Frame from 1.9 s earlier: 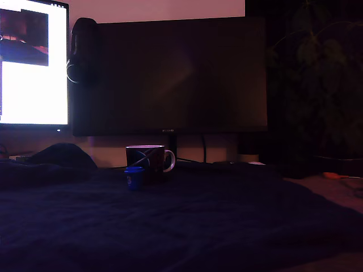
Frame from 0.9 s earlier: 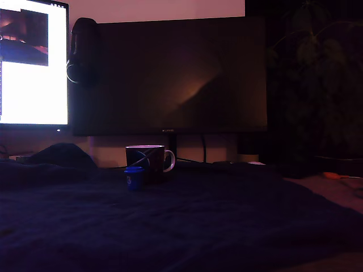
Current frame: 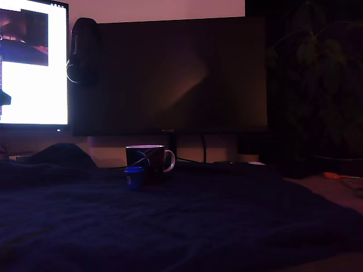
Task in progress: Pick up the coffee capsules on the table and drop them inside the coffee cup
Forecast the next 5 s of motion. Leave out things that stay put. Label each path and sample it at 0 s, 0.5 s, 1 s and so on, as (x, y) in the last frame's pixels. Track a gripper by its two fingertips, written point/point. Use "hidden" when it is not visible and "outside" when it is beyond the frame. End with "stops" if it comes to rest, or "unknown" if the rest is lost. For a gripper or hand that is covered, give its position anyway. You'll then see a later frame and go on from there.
black robot gripper: (11, 101)/(9, 98) (24, 103)/(22, 100) (39, 112)/(37, 108) (57, 132)/(55, 128) (70, 147)/(67, 142) (87, 157)/(83, 152) (113, 166)/(109, 163) (125, 172)/(119, 167) (130, 177)/(121, 167) (138, 186)/(126, 175) (140, 185)/(128, 176)

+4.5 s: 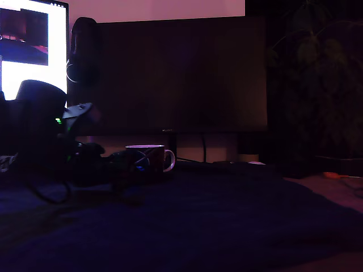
blue coffee capsule: (134, 178) (134, 178) (134, 178) (136, 166) (139, 137) (141, 113) (144, 115) (144, 124) (143, 133) hidden hidden
black robot gripper: (138, 186)/(126, 175) (140, 185)/(128, 176) (142, 185)/(131, 177) (143, 171)/(133, 165) (144, 143)/(134, 137) (146, 120)/(136, 114) (147, 121)/(138, 116) (146, 130)/(138, 125) (145, 140)/(137, 136) (150, 142)/(133, 144) (147, 140)/(131, 142)

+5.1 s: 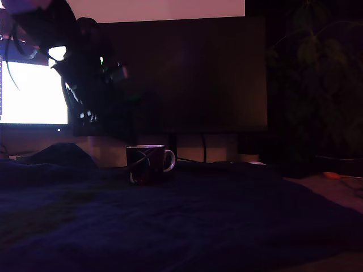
white coffee capsule: hidden hidden (292, 177) (291, 200) stops
black robot gripper: (147, 139)/(130, 141) (122, 127)/(104, 128) (102, 117)/(82, 118) (97, 116)/(78, 118) (103, 111)/(83, 113) (120, 108)/(99, 111) (116, 108)/(98, 110) (114, 108)/(99, 110) (135, 106)/(120, 108) (159, 105)/(143, 108) (185, 113)/(168, 116)

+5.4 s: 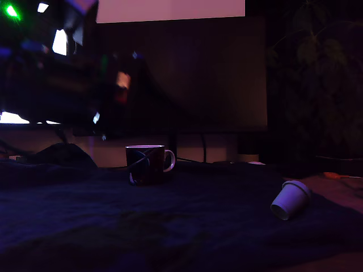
white coffee capsule: (291, 200) (291, 200) (291, 200) (291, 200) (291, 200) (291, 200) (290, 197) (283, 183) (276, 168) (243, 154) (193, 140)
black robot gripper: (200, 124)/(183, 126) (227, 145)/(209, 144) (257, 155)/(239, 153) (279, 171)/(260, 167) (295, 193)/(275, 184) (299, 203)/(278, 193) (297, 207)/(280, 196) (290, 192)/(275, 181) (283, 177)/(269, 167) (249, 162)/(236, 153) (199, 147)/(186, 139)

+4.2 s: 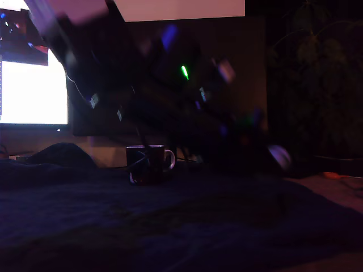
white coffee capsule: (273, 163) (223, 148) (173, 134) (123, 120) (116, 118) (116, 105) (119, 99) (130, 113) (141, 128) (144, 136) hidden
black robot gripper: (280, 171)/(267, 162) (229, 156)/(216, 148) (178, 141)/(166, 134) (128, 126)/(115, 120) (121, 124)/(108, 118) (121, 110)/(109, 105) (124, 103)/(112, 98) (135, 118)/(123, 113) (146, 133)/(135, 128) (149, 141)/(137, 137) (149, 141)/(136, 141)

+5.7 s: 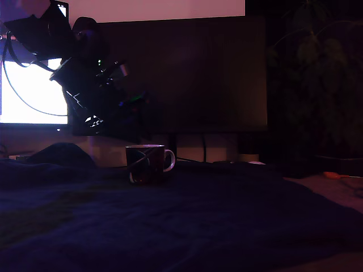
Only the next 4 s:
black robot gripper: (151, 139)/(136, 142) (145, 137)/(140, 137) (138, 117)/(133, 117) (126, 119)/(122, 119) (87, 122)/(82, 122) (52, 131)/(48, 128) (9, 144)/(6, 141) outside outside

